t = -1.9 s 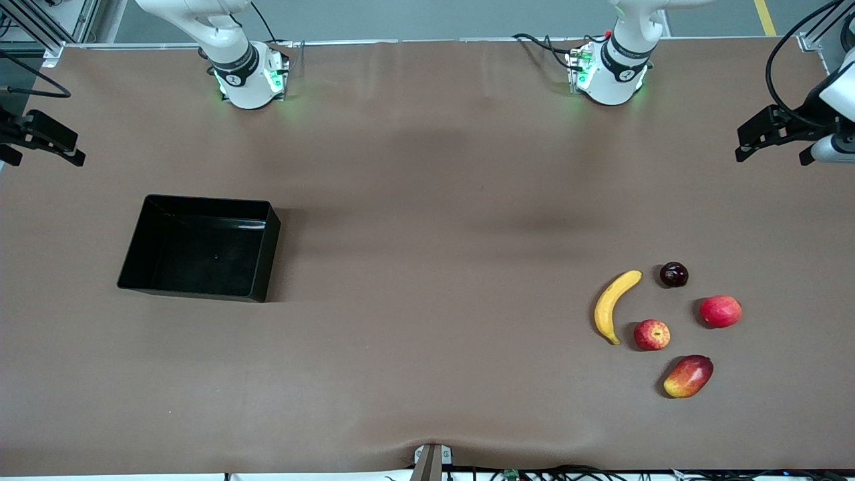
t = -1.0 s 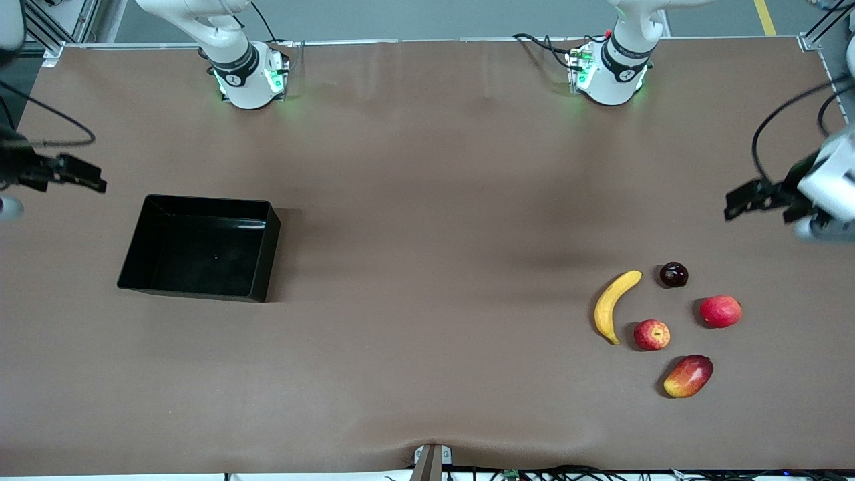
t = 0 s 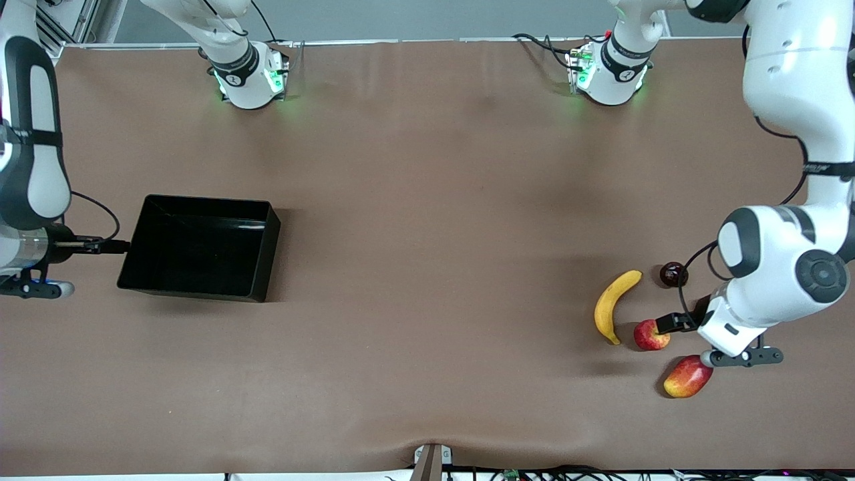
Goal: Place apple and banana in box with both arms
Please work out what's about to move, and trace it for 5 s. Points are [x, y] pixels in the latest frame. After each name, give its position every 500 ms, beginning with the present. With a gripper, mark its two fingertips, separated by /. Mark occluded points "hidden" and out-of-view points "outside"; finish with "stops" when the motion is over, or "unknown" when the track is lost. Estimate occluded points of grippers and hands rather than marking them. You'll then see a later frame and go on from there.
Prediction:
black box: [200, 249] [200, 249] [202, 249] [206, 243] [249, 244] [326, 244] [422, 234] [464, 240] stops
red-yellow apple: [651, 335] [651, 335] [651, 335] [652, 335] [656, 330] [660, 317] [605, 300] [556, 267] hidden hidden [500, 231]
robot's left gripper: [661, 331]/[701, 328] [651, 338]/[689, 334] [641, 336]/[677, 332] [643, 339]/[667, 336] [652, 344]/[678, 342] [649, 322]/[677, 317] [591, 306]/[619, 299] [540, 282]/[568, 274] [511, 252]/[538, 246] [493, 239]/[519, 237] [485, 234]/[510, 233]
robot's right gripper: [85, 243]/[125, 246] [109, 244]/[142, 246] [134, 240]/[139, 240] [138, 235]/[140, 235] [165, 239]/[167, 239] [255, 239]/[257, 239] [353, 230]/[355, 230] [398, 230]/[400, 230] [388, 233]/[411, 234] [321, 241]/[362, 243] [220, 237]/[263, 247]

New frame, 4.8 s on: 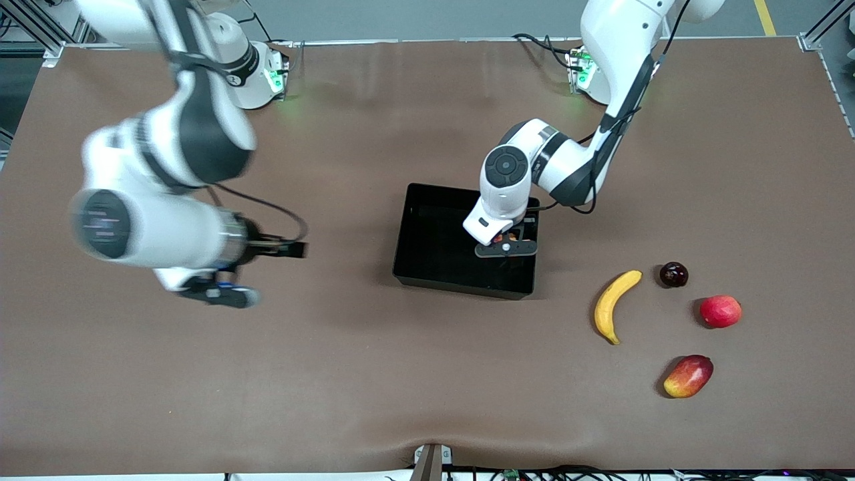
yellow banana: [612, 305] [612, 305] [612, 305] [612, 305] [612, 305] [612, 305] [612, 305] [612, 304] [610, 300] [575, 279] [476, 237]
robot's left gripper: [489, 237]/[514, 236] [479, 228]/[503, 228] [480, 226]/[504, 225] [476, 229]/[512, 226] [531, 247]/[573, 246] [617, 277]/[659, 289] [595, 285]/[631, 298] [592, 290]/[615, 300] [603, 296]/[617, 302] [557, 265]/[572, 271] [458, 224]/[473, 228]
robot's right gripper: [260, 242]/[303, 249] [133, 214]/[179, 225] [61, 174]/[112, 184] [54, 146]/[104, 155] [28, 152]/[80, 157] [28, 157]/[82, 159] [25, 158]/[79, 161] stops

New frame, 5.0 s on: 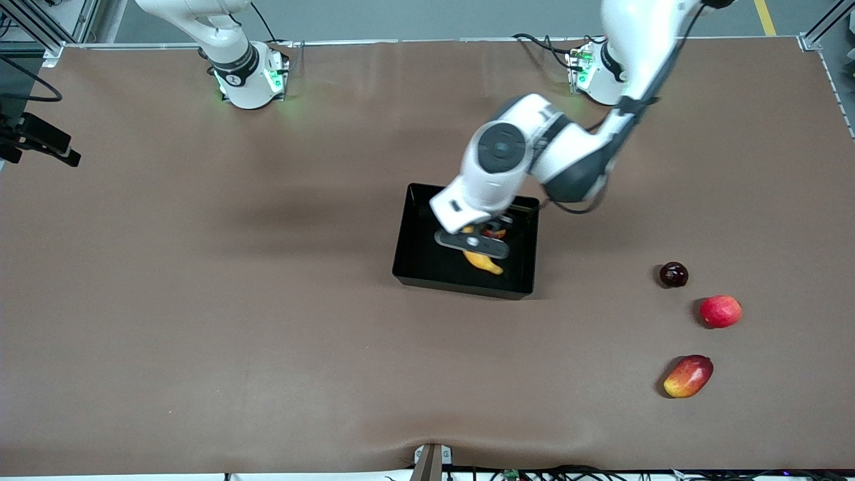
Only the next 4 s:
yellow banana: [478, 237] [443, 237] [434, 244] [439, 247] stops
robot's left gripper: [462, 226]/[477, 229] [425, 231]/[439, 234] [421, 240]/[434, 243] [427, 243]/[440, 246] [427, 249]/[451, 254] [483, 265]/[527, 265] [634, 246]/[691, 240] [713, 188]/[772, 186] [715, 169]/[773, 168]

